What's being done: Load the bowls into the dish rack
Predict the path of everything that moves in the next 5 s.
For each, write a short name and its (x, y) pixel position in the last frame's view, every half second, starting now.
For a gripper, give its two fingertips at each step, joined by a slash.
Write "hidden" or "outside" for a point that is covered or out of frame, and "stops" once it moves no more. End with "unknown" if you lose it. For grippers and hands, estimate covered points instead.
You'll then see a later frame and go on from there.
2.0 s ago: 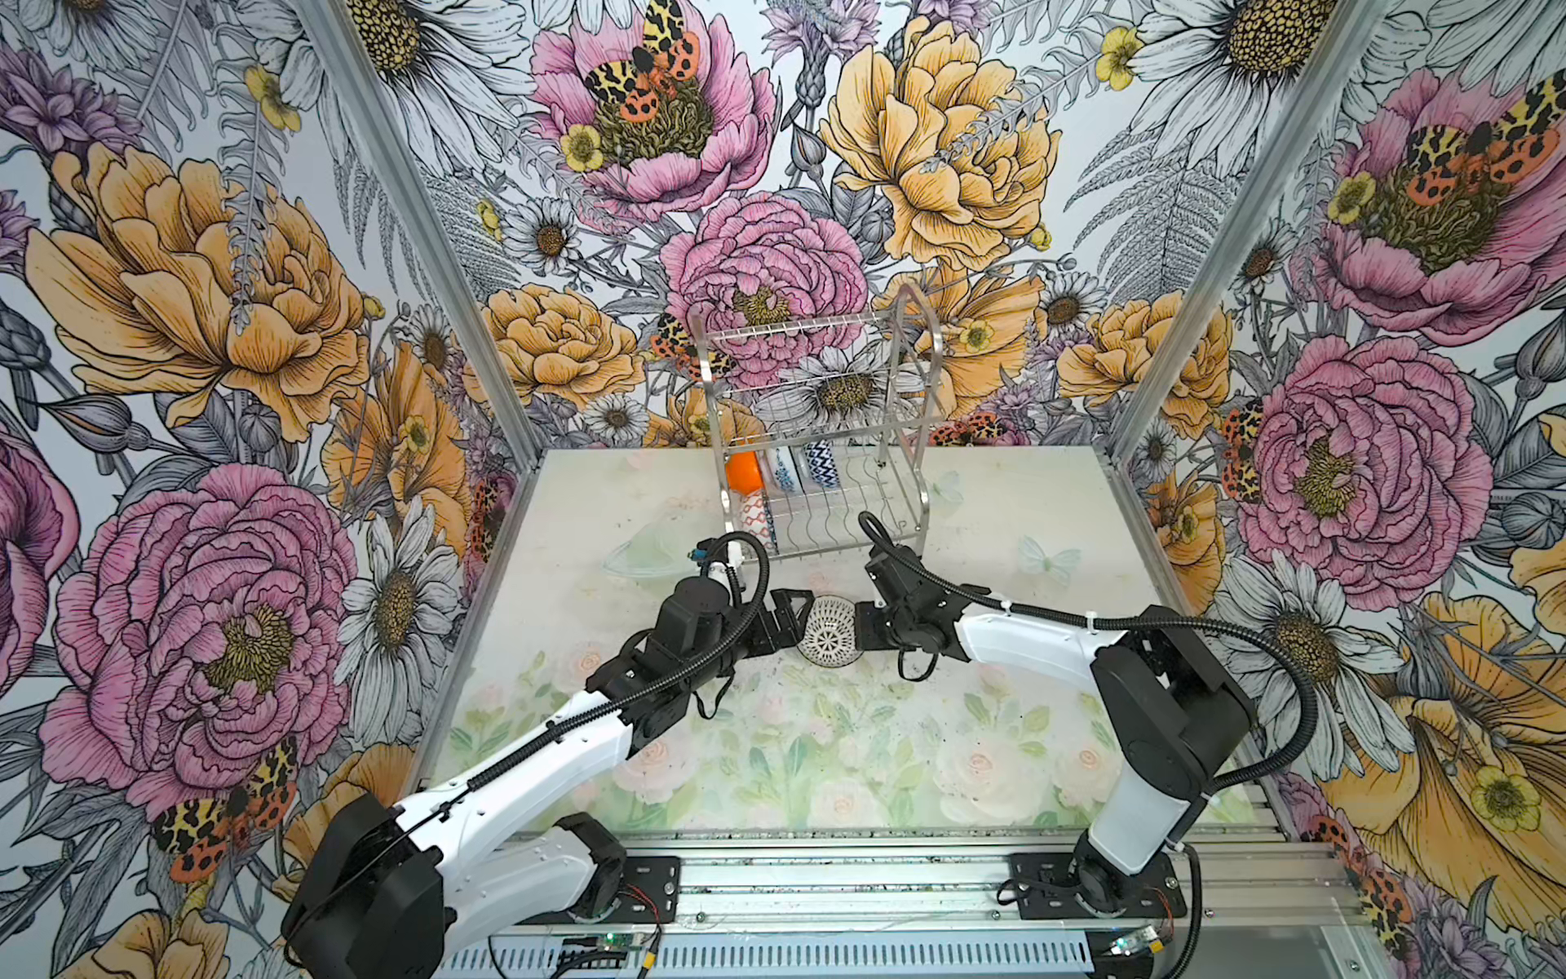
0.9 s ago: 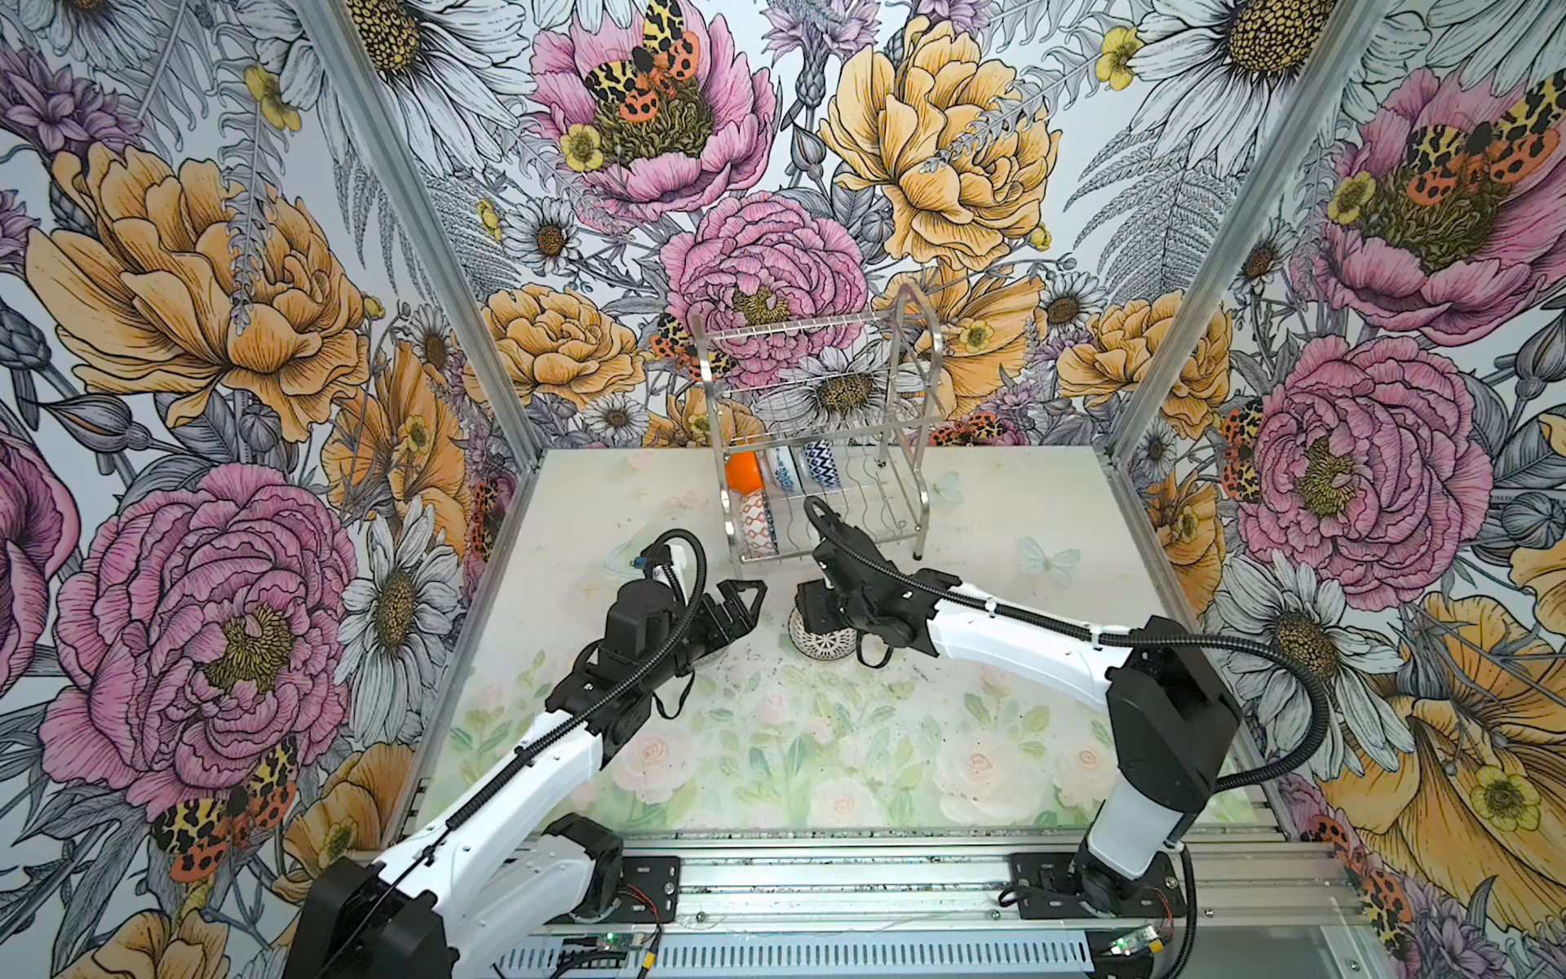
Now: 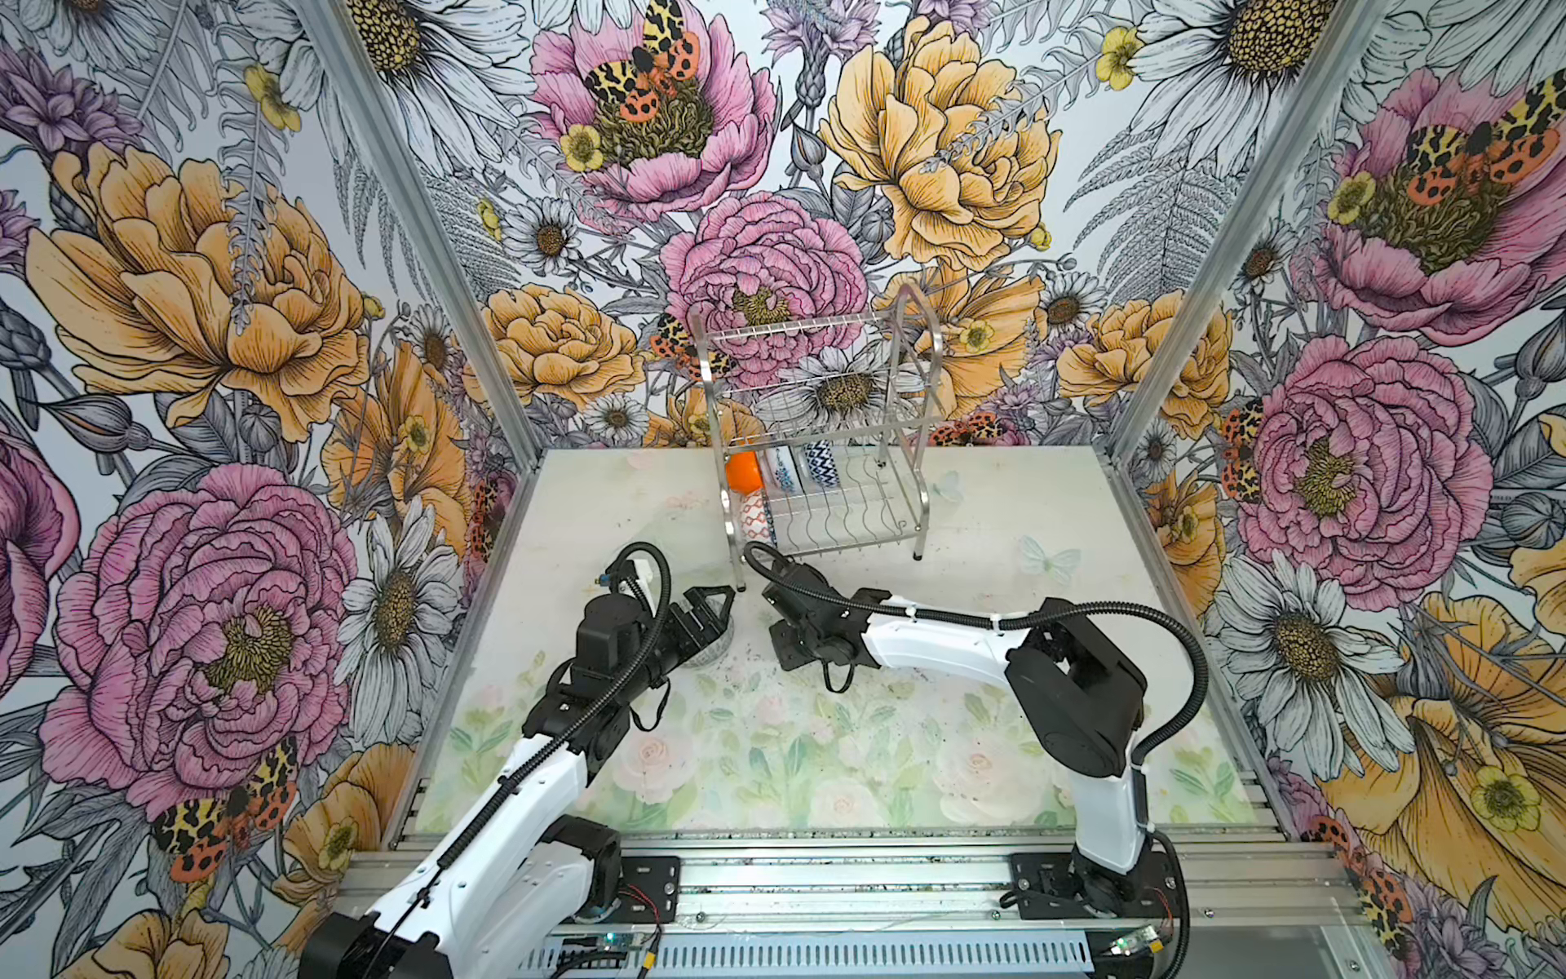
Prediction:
white bowl with dark lattice pattern: hidden hidden hidden hidden (824, 521) (815, 514) (806, 518) (796, 517) stops
robot's left gripper: (693, 621)/(731, 592) (693, 621)/(731, 592) (695, 622)/(732, 592) (713, 590)/(753, 562) (745, 564)/(792, 541) (754, 559)/(802, 537) (746, 555)/(793, 534) stops
robot's right gripper: (783, 642)/(797, 637) (784, 626)/(788, 625) (785, 617)/(788, 616) (821, 548)/(824, 548) (806, 516)/(808, 515) (809, 505)/(811, 504) (802, 510)/(803, 510) (789, 504)/(790, 504) stops

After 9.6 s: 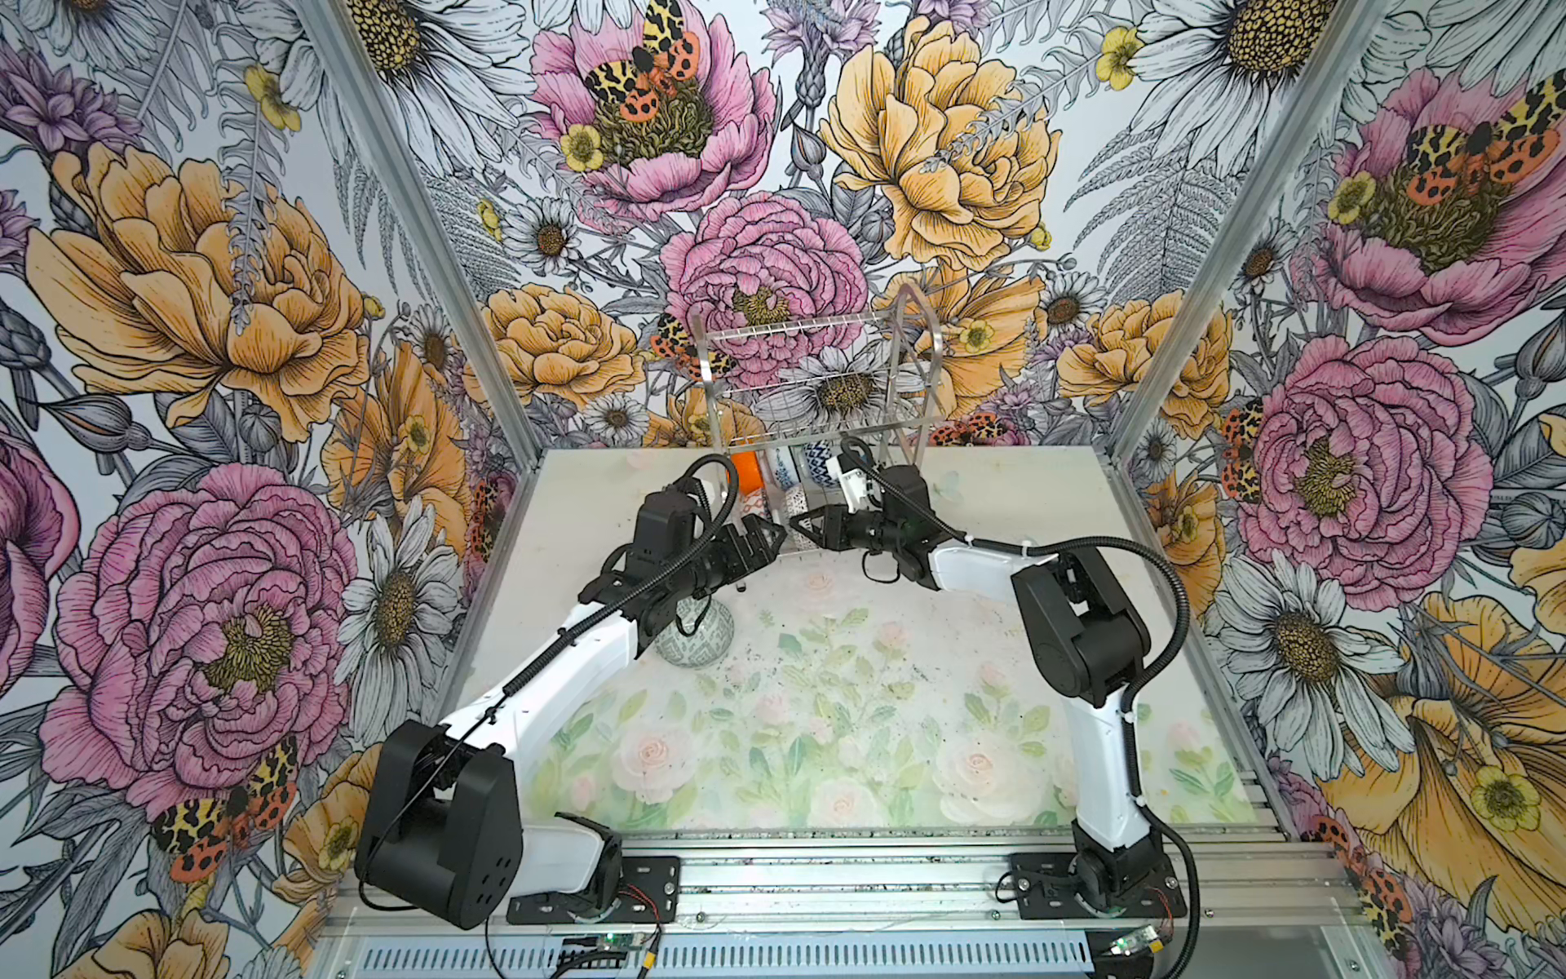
green patterned bowl: (692, 629) (692, 629) (692, 629) (692, 629) (692, 629) (692, 629) (693, 629) (694, 631) (698, 633) (751, 625) (830, 618)
robot's left gripper: (740, 557)/(784, 532) (740, 557)/(784, 532) (726, 550)/(770, 524) (689, 552)/(732, 524) (665, 607)/(699, 570) (664, 626)/(694, 588) (659, 628)/(686, 589) (659, 630)/(686, 592) (658, 630)/(686, 594) (689, 639)/(724, 609) (735, 642)/(779, 625)
robot's right gripper: (792, 521)/(802, 520) (791, 524)/(815, 521) (799, 527)/(833, 522) (798, 537)/(842, 522) (742, 609)/(789, 579) (718, 607)/(748, 597) (724, 618)/(741, 614) (721, 620)/(732, 617) (723, 622)/(727, 621) (780, 612)/(783, 611) (874, 622)/(878, 622)

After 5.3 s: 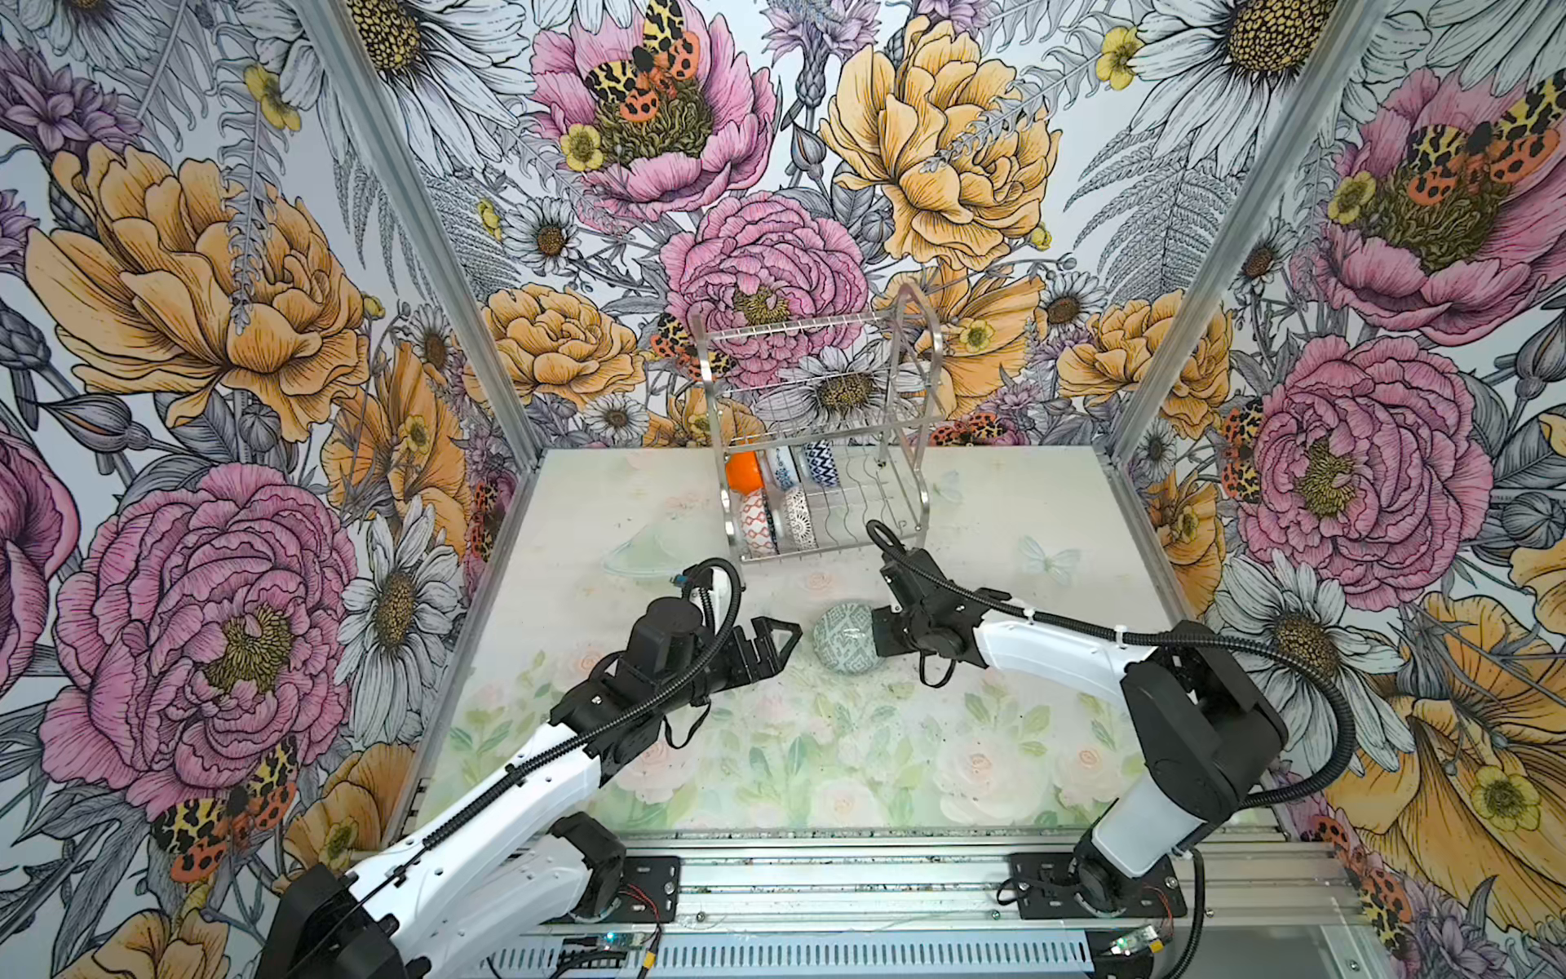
green patterned bowl: (849, 634) (854, 639) (854, 639) (854, 639) (854, 639) hidden hidden (861, 519) (854, 509) (847, 500) (838, 506)
robot's left gripper: (752, 646)/(799, 631) (752, 639)/(799, 625) (734, 629)/(779, 610) (718, 633)/(758, 609) (720, 635)/(760, 611) (720, 637)/(761, 613) (727, 624)/(768, 600) (769, 581)/(817, 563) (780, 562)/(830, 545) stops
robot's right gripper: (880, 631)/(883, 630) (877, 630)/(893, 627) (836, 616)/(872, 606) (809, 657)/(837, 645) (811, 653)/(824, 647) (814, 635)/(818, 633) (842, 571)/(845, 570) (851, 518)/(853, 518) (852, 503)/(853, 503) (844, 489)/(844, 489) (832, 496)/(834, 497)

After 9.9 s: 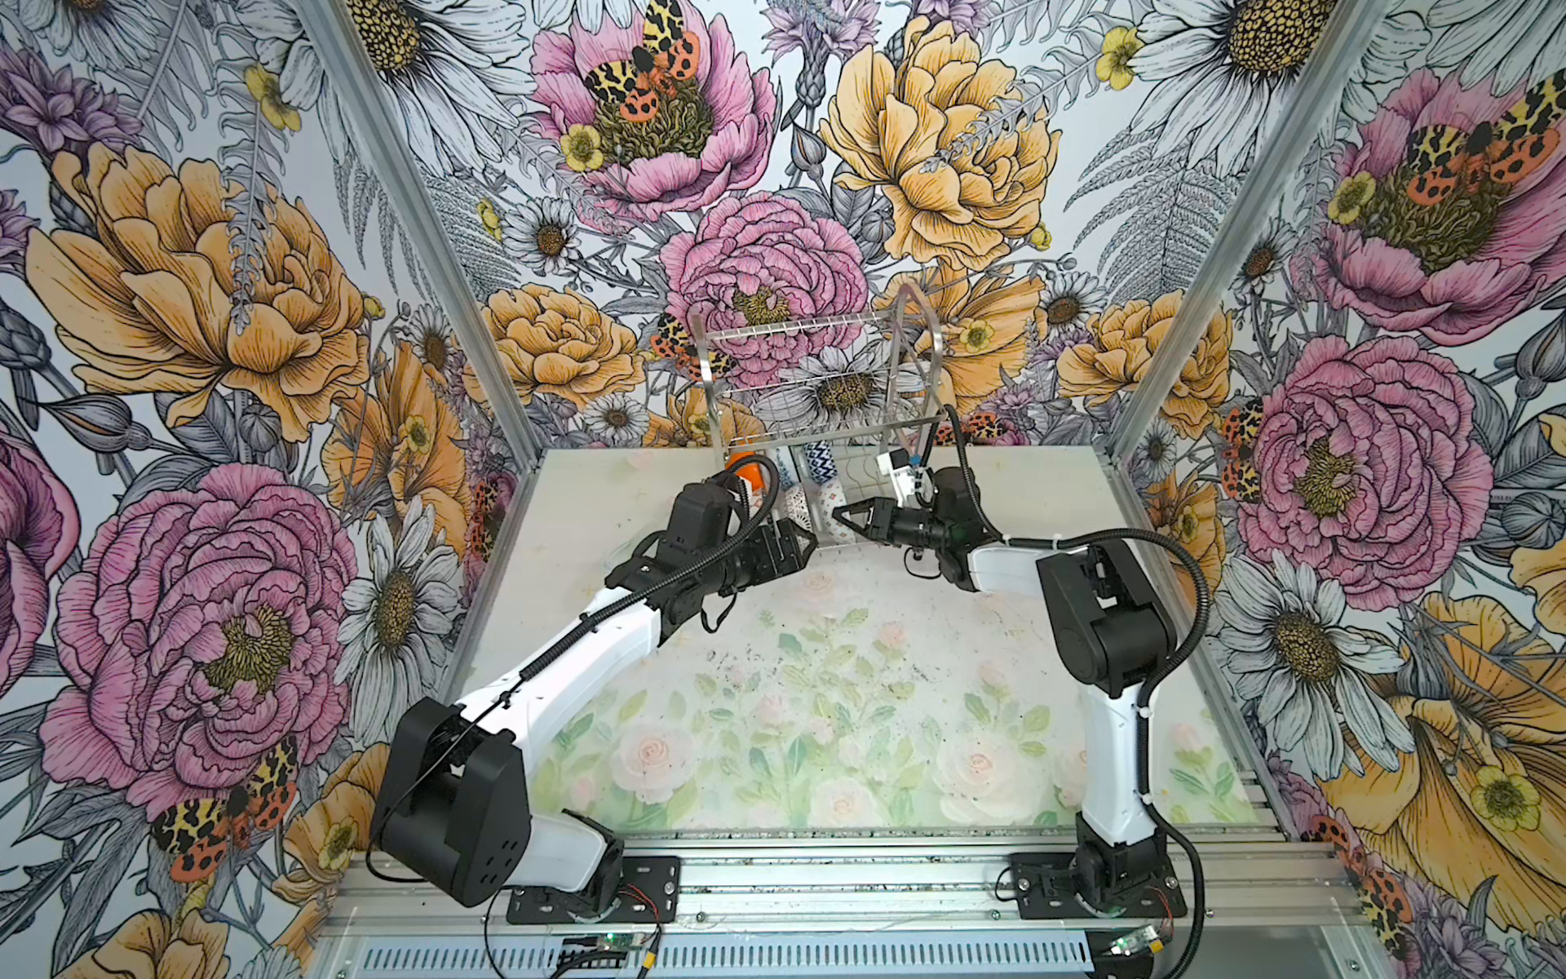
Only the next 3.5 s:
robot's left gripper: (765, 559)/(815, 541) (765, 559)/(815, 540) (763, 558)/(812, 539) (749, 552)/(800, 534) (686, 561)/(743, 542) (572, 575)/(638, 548) (538, 607)/(601, 579) (566, 582)/(627, 565)
robot's right gripper: (834, 512)/(839, 515) (835, 511)/(841, 514) (843, 513)/(851, 517) (859, 522)/(873, 524) (875, 536)/(903, 536) (1005, 540)/(1059, 559) (1050, 592)/(1117, 614) (1037, 570)/(1103, 584)

